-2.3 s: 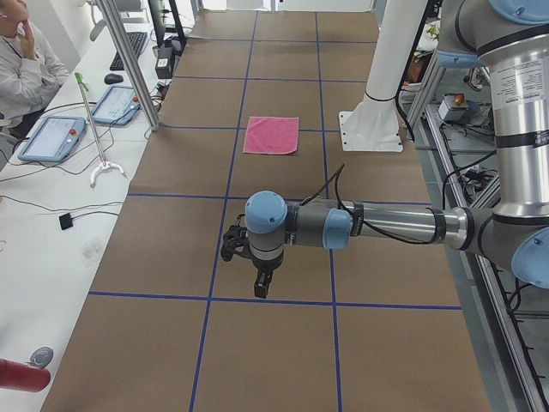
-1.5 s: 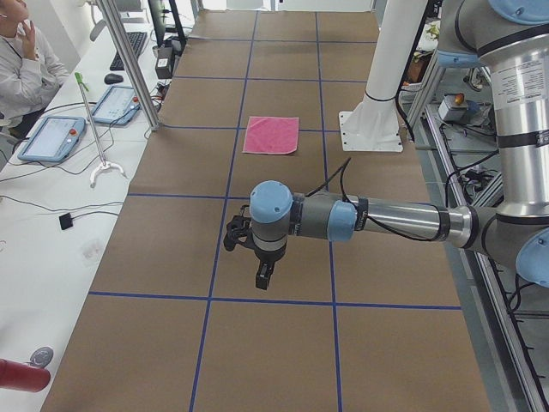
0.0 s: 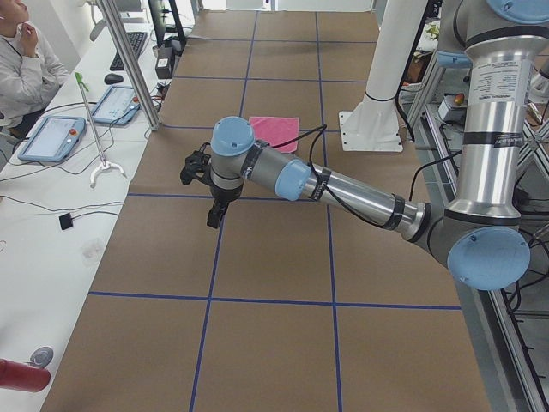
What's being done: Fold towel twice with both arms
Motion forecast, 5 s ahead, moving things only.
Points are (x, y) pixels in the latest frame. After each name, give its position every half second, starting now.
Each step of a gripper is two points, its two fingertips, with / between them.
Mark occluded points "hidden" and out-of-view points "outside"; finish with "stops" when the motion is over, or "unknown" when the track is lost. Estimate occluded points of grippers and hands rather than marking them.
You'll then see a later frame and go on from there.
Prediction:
robot's left gripper: (216, 225)/(229, 199) (227, 200)/(238, 176) (246, 180)/(250, 157) (264, 161)/(261, 139) (281, 152)/(275, 132) (292, 154)/(285, 137) (295, 154)/(290, 142) (296, 152)/(294, 146) (295, 152)/(294, 148) stops
robot's right gripper: (265, 1)/outside (261, 11)/(260, 6) (262, 27)/(265, 24) (268, 47)/(275, 45) (272, 65)/(281, 66) (275, 82)/(284, 83) stops

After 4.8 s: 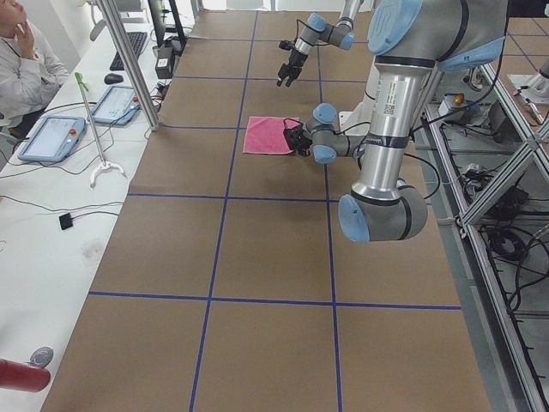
robot's right gripper: (276, 85)/(285, 85) (278, 90)/(286, 90) (285, 104)/(294, 103) (288, 112)/(298, 112) (289, 114)/(298, 114) (289, 116)/(298, 115) (290, 116)/(298, 115) (292, 117)/(299, 116) (292, 118)/(299, 116) (293, 119)/(297, 118) (293, 119)/(295, 118)

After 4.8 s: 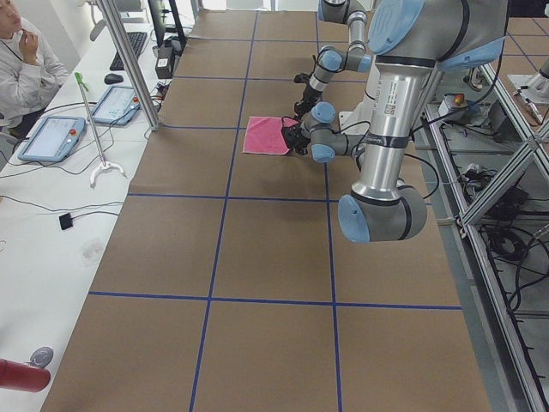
pink and grey towel: (270, 136) (272, 134) (273, 132) (276, 131) (279, 129) (282, 128) (280, 128) (278, 128) (276, 128) stops
robot's left gripper: (292, 149)/(292, 149) (292, 149)/(292, 149) (293, 143)/(293, 143) (300, 135)/(300, 135) (300, 131)/(300, 131) (296, 128)/(296, 128) (288, 128)/(288, 128) (279, 133)/(278, 133) (275, 136)/(275, 136) (273, 137)/(273, 137) (271, 143)/(267, 128)
robot's right gripper: (293, 119)/(296, 118) (293, 118)/(294, 118) (292, 110)/(292, 110) (302, 99)/(302, 99) (304, 98)/(304, 98) (292, 97)/(292, 97) (281, 98)/(281, 98) (275, 100)/(275, 100) (274, 101)/(274, 101) (271, 101)/(272, 101) (259, 99)/(269, 98)

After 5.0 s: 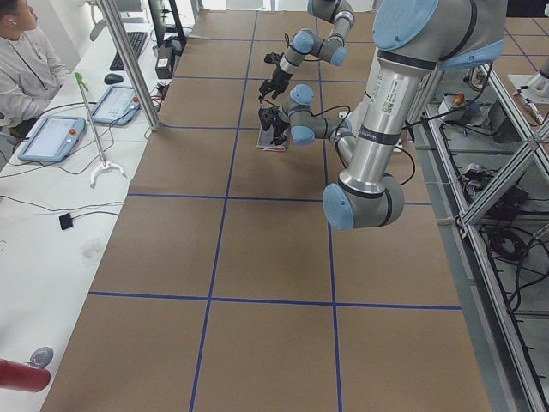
robot's left gripper: (271, 143)/(267, 128) (273, 143)/(268, 125) (279, 148)/(273, 130) (285, 151)/(279, 135) (286, 151)/(281, 138) stops
robot's right gripper: (259, 99)/(269, 98) (252, 93)/(264, 90) (244, 79)/(253, 73) (241, 71)/(248, 64) stops

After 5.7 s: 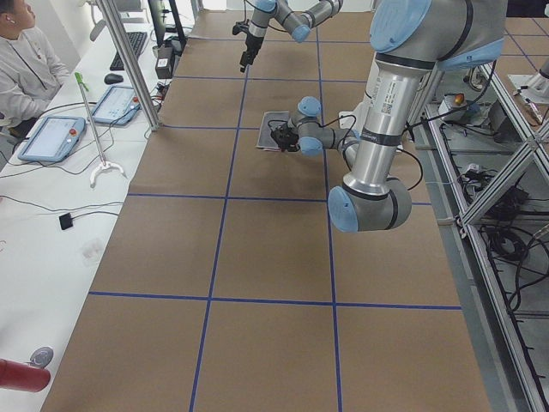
pink and grey towel: (274, 131) (273, 135) (273, 138) (273, 141) (273, 143) (275, 139) (278, 135) stops
robot's left gripper: (283, 151)/(279, 146) (281, 148)/(281, 148) (276, 153)/(276, 152) (274, 158)/(273, 158) (272, 146)/(272, 146) (275, 126)/(274, 125) (281, 121)/(280, 121) (284, 121)/(283, 120) (286, 125)/(281, 115) (284, 131)/(279, 113) (270, 153)/(271, 136)
robot's right gripper: (241, 70)/(248, 63) (241, 70)/(248, 63) (241, 70)/(248, 63) (241, 70)/(248, 63) (240, 70)/(248, 63) (240, 69)/(247, 62) (240, 69)/(247, 62) (240, 69)/(247, 62) (240, 69)/(247, 62) (239, 65)/(246, 57) (242, 42)/(245, 33)

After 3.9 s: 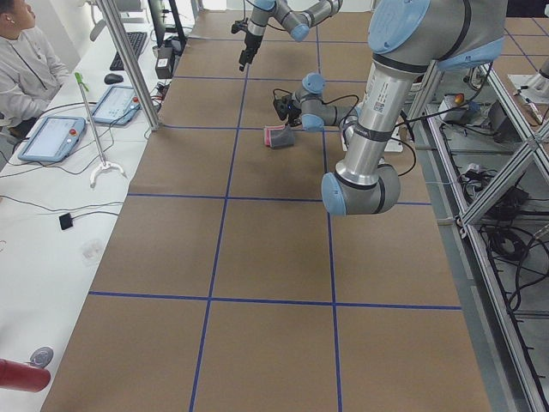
robot's left gripper: (286, 124)/(282, 116) (285, 129)/(279, 112) (272, 149)/(272, 132) (244, 190)/(253, 173) (223, 240)/(238, 219) (234, 295)/(249, 265) (250, 303)/(260, 271) (250, 306)/(259, 274) (246, 303)/(256, 271) (247, 306)/(257, 274) (250, 308)/(260, 277)
robot's right gripper: (240, 69)/(247, 62) (239, 66)/(246, 59) (242, 46)/(245, 37) (256, 14)/(255, 5) outside outside stops

